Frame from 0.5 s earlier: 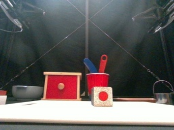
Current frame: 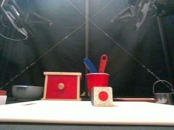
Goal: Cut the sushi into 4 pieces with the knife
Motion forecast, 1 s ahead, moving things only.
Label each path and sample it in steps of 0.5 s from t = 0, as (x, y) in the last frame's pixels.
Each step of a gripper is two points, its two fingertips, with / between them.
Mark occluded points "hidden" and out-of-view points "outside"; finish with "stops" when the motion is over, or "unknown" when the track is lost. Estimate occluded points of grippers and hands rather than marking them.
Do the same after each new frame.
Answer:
robot's left gripper: (46, 25)/(46, 24) (49, 29)/(46, 24) (48, 30)/(45, 25)
robot's right gripper: (117, 23)/(117, 23) (100, 34)/(101, 44) (98, 54)/(99, 59)

